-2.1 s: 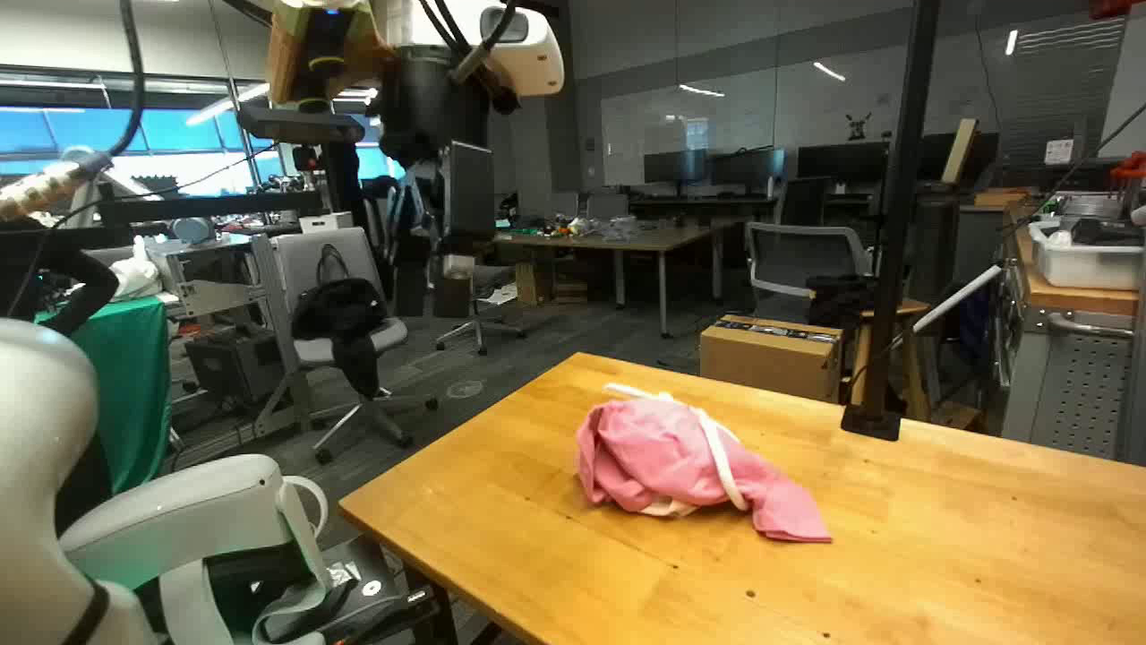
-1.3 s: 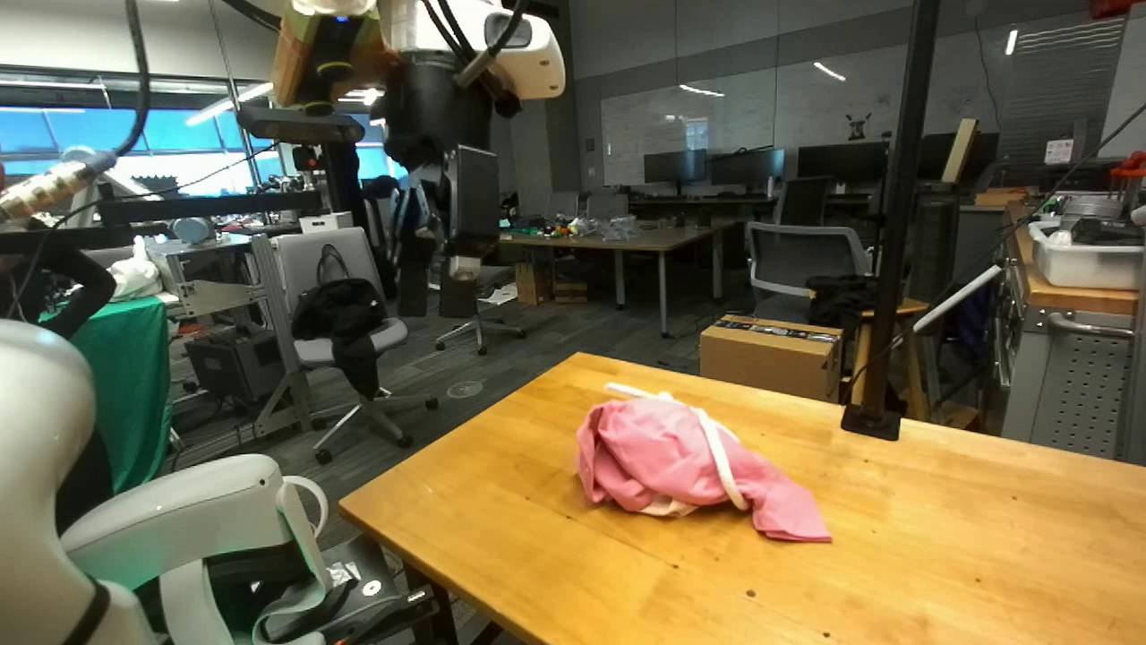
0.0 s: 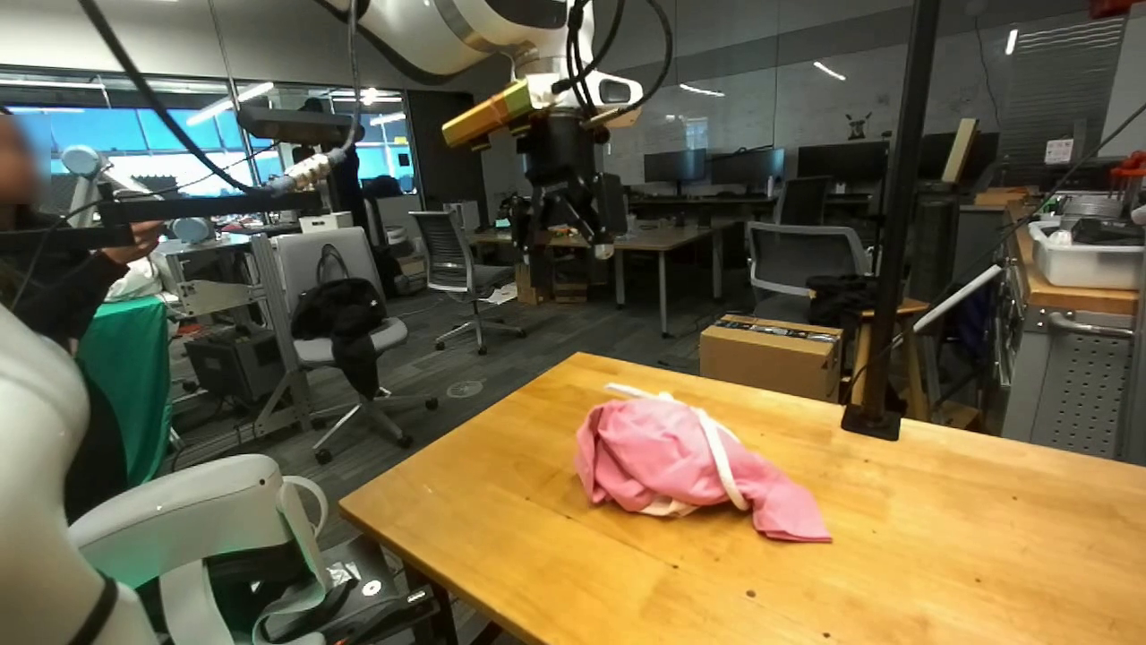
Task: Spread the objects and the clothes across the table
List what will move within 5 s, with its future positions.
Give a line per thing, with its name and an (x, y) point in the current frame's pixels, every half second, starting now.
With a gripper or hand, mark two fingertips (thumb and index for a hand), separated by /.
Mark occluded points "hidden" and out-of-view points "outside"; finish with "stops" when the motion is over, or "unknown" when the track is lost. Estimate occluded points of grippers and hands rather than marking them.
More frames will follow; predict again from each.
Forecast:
operator's hand holding controller: (147, 222)/(165, 228) (162, 222)/(180, 226) (183, 222)/(209, 227) (206, 242)/(232, 246) (217, 260)/(244, 265) (222, 276)/(249, 283) (217, 283)/(246, 290) stops
gripper: (601, 282)/(545, 287) (605, 280)/(552, 285) (606, 286)/(554, 292) (621, 306)/(570, 312) (651, 334)/(600, 339) (675, 359)/(625, 362) (664, 373)/(616, 372) (657, 388)/(611, 384) (662, 402)/(616, 398) (666, 403)/(620, 398) (657, 412)/(625, 408)

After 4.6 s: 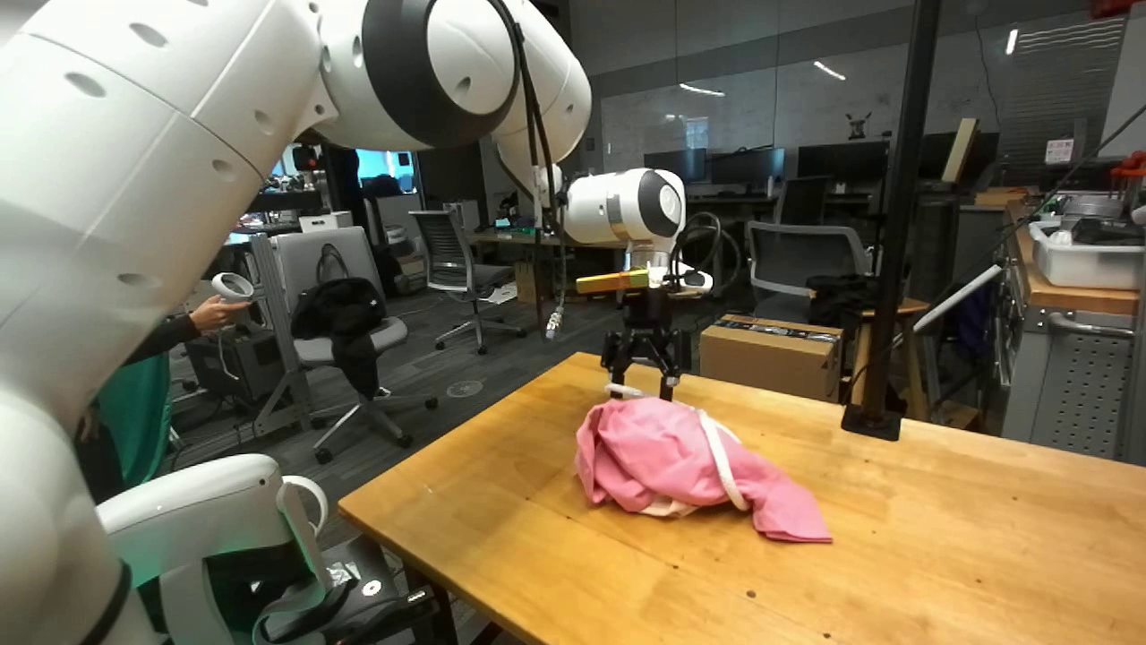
white rope: (704, 441) (704, 441) (705, 441) (709, 429) (714, 410) (721, 349) (729, 289) (738, 236) (759, 215) (793, 213) (846, 239)
pink cloth: (686, 464) (686, 464) (686, 464) (684, 463) (682, 462) (671, 445) (659, 428) (654, 419) (674, 444) (688, 460) (688, 460)
operator's hand holding controller: (222, 296)/(251, 305) (221, 290)/(248, 297) (219, 284)/(245, 290) (214, 262)/(235, 268) (208, 229)/(222, 237) (193, 189)/(209, 196) (178, 149)/(196, 156) (165, 108)/(184, 115) (160, 67)/(176, 74) (156, 39)/(170, 47) outside
gripper: (666, 403)/(620, 399) (654, 412)/(627, 409) (642, 409)/(637, 409) (654, 394)/(648, 394) (688, 338)/(683, 340) (728, 269)/(724, 273) (762, 186)/(759, 192) (752, 83)/(749, 92) outside outside outside

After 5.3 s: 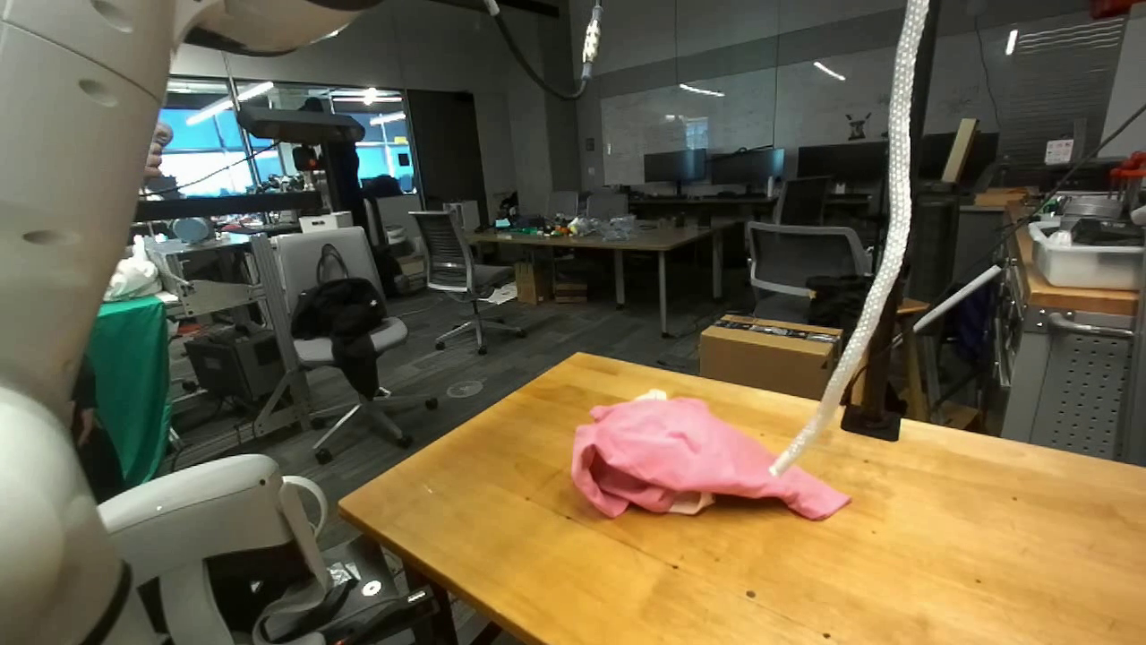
white rope: (877, 244) (945, 382) (1013, 521) (1050, 612) (1024, 611) (997, 620) (969, 640) (1130, 636) stops
operator's hand holding controller: (154, 143)/(161, 156) (145, 202)/(154, 212) (135, 262)/(148, 267) (131, 317)/(146, 320) (137, 364)/(155, 365) (138, 407)/(162, 407) (134, 446)/(167, 446) (140, 424)/(170, 422) (141, 335)/(174, 337) (116, 308)/(157, 313) (104, 299)/(147, 299)
gripper: outside outside outside outside outside outside outside outside outside/(1008, 609) (918, 431)/(797, 438) (771, 395)/(679, 399)

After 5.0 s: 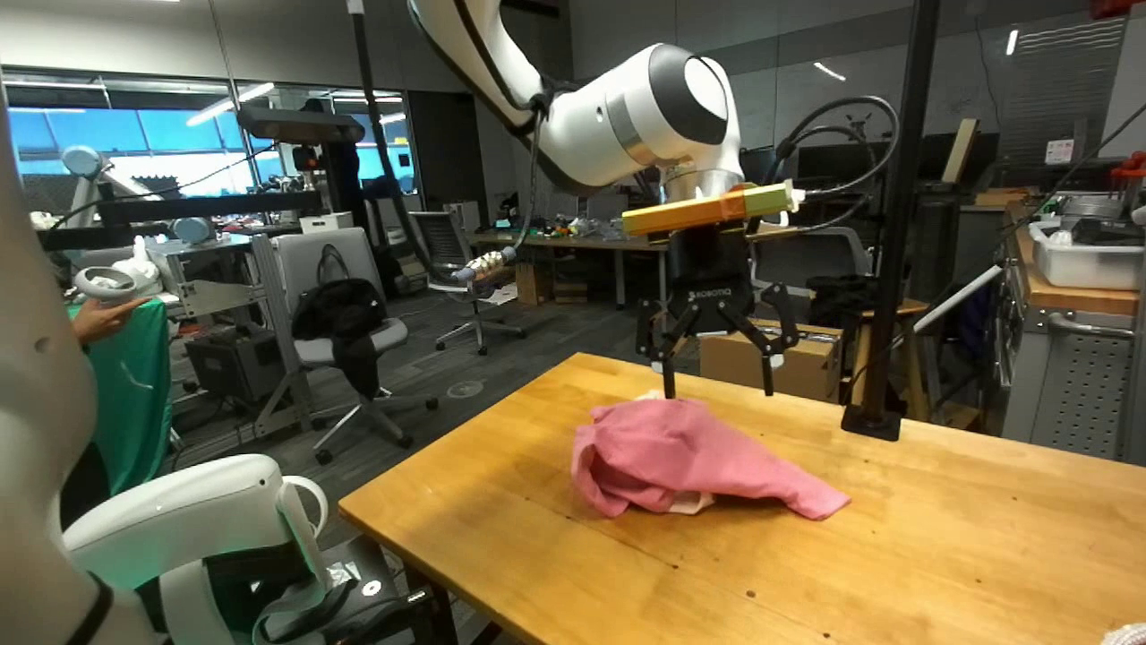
operator's hand holding controller: (104, 299)/(147, 299) (99, 299)/(139, 296) (102, 299)/(141, 296) (104, 299)/(145, 294) (109, 310)/(151, 304) (115, 321)/(155, 313) (119, 323)/(159, 314) (119, 324)/(158, 317) (118, 323)/(151, 317) (112, 309)/(139, 305) (100, 286)/(124, 283)
gripper: (771, 395)/(679, 399) (719, 396)/(638, 399) (670, 410)/(599, 413) (635, 410)/(569, 410) (613, 411)/(551, 409) (624, 428)/(561, 427) (657, 446)/(592, 455) (658, 461)/(594, 472) (645, 477)/(613, 483) (633, 481)/(629, 482) (646, 452)/(643, 453)

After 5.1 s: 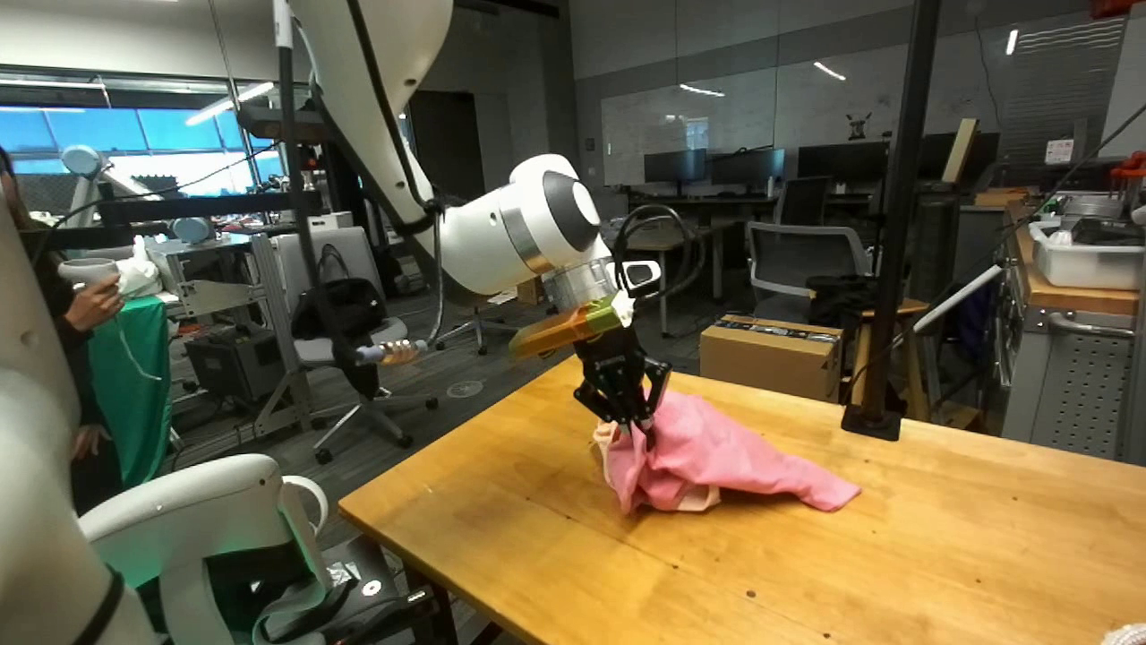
pink cloth: (709, 459) (704, 435) (722, 380) (765, 324) (801, 277) (834, 259) (871, 233) (892, 220) (892, 240) (913, 239) (934, 238)
operator's hand holding controller: (98, 283)/(122, 279) (94, 256)/(118, 256) (109, 249)/(136, 253) (136, 222)/(161, 226) (159, 217)/(183, 219) (174, 191)/(203, 184) (203, 181)/(234, 176) (225, 180)/(259, 183) (236, 185)/(270, 188) (246, 206)/(278, 204) (255, 228)/(285, 220)
gripper: (649, 446)/(646, 447) (677, 388)/(674, 389) (707, 304)/(704, 307) (740, 230)/(738, 233) (771, 171)/(769, 174) (812, 151)/(809, 154) (880, 104)/(876, 108) (912, 99)/(907, 102) (919, 111)/(913, 113) (906, 126)/(901, 128) (955, 133)/(949, 134)

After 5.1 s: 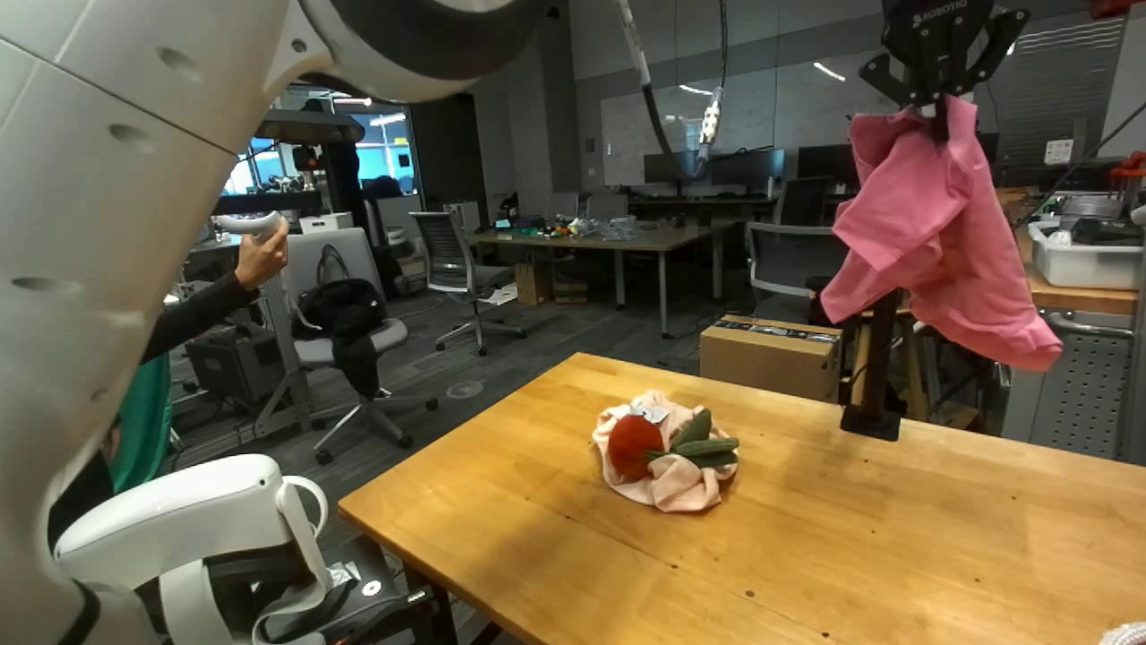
pink cloth: (937, 238) (943, 264) (967, 294) (974, 302) (942, 448) (935, 473) stops
operator's hand holding controller: (256, 231)/(286, 222) (267, 262)/(305, 248) (272, 271)/(308, 256) (274, 274)/(311, 260) (266, 271)/(315, 256) outside outside outside outside outside outside
gripper: (961, 135)/(955, 137) (975, 172)/(970, 173) (994, 206)/(989, 207) (1003, 216)/(997, 217) (1027, 217)/(990, 226) (1058, 199)/(961, 226) (975, 206)/(871, 226) (859, 207)/(770, 220) (760, 263)/(685, 265) (706, 342)/(639, 342) (668, 393)/(599, 396)

